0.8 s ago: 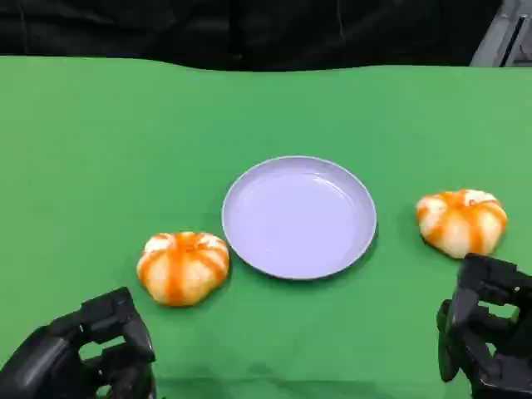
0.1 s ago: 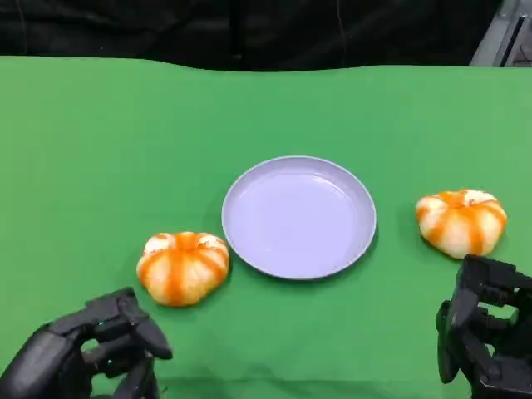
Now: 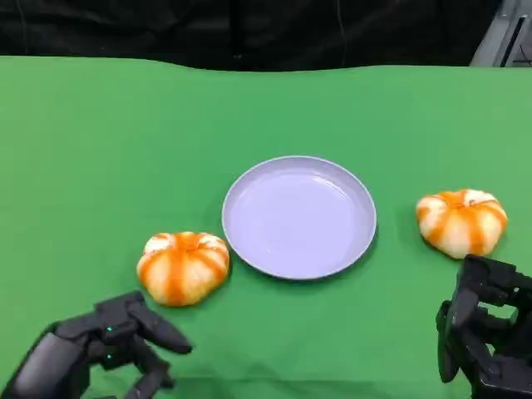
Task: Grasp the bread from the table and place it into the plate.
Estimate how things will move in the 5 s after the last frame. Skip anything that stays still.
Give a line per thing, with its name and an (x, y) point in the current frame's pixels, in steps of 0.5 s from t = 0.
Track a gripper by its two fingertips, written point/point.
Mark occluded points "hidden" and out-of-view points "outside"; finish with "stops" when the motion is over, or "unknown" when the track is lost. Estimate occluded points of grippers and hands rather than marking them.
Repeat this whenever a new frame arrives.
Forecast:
orange-striped bread bun: (183, 268) (183, 268) (183, 268) (183, 268) (183, 267) (183, 264) (183, 259) (180, 254) (238, 202) (284, 168) (286, 197)
left gripper: (165, 367)/(190, 349) (216, 348)/(234, 246) (212, 325)/(219, 236) (205, 318)/(203, 234) (201, 311)/(194, 233) (207, 306)/(195, 233) (212, 299)/(197, 235) (206, 283)/(194, 233) (257, 232)/(251, 181) (297, 198)/(296, 147) (294, 229)/(299, 175)
right gripper: (446, 305)/(447, 379) (454, 298)/(455, 370) (459, 299)/(460, 371) (458, 300)/(458, 371) (457, 301)/(458, 373) (456, 302)/(458, 375) (456, 304)/(457, 378) (455, 304)/(456, 379) (452, 309)/(454, 384) (447, 314)/(449, 389) (434, 321)/(437, 397)

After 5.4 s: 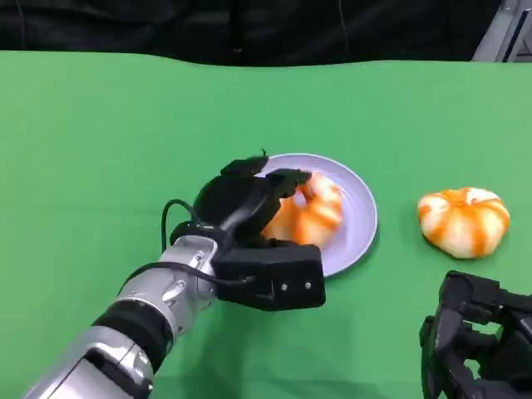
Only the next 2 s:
left gripper: (297, 246)/(309, 175) (274, 250)/(292, 199) (231, 262)/(263, 271) (190, 311)/(197, 327) (165, 341)/(158, 360)
right gripper: (430, 320)/(431, 397) (430, 318)/(431, 394) (430, 314)/(430, 391) (451, 303)/(452, 375) (463, 297)/(465, 366)

